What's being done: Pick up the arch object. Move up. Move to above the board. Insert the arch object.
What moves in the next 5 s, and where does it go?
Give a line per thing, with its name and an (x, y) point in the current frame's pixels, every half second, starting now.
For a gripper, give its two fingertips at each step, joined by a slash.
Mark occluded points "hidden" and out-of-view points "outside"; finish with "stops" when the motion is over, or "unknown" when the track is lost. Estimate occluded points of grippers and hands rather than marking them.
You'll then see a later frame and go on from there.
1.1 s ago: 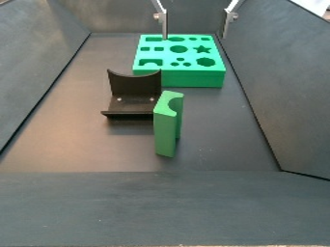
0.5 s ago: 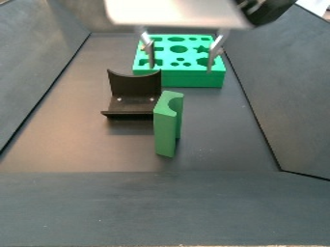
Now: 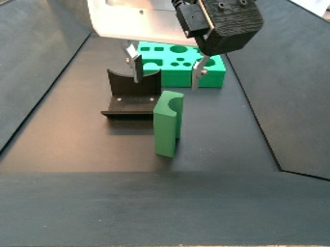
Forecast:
green arch block: (168, 123) (168, 123) (167, 122) (166, 120) (166, 120) (166, 104) (178, 86) (193, 64) (204, 28) (201, 7) hidden
gripper: (142, 80)/(190, 89) (142, 100)/(188, 110) (143, 112)/(187, 122) (153, 111)/(172, 116) (152, 111)/(172, 115) (152, 95)/(173, 100) (159, 80)/(184, 86) (176, 46)/(209, 53) (182, 1)/(220, 7) outside outside

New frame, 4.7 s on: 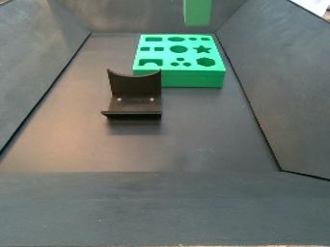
green arch block: (197, 3) hidden hidden hidden hidden hidden hidden (153, 26) (153, 31) (149, 38) (148, 42)
gripper: outside outside outside outside outside outside (150, 3)/(161, 6) (148, 16)/(154, 20) (151, 22)/(153, 27) (151, 27)/(150, 32) (147, 32)/(146, 37)

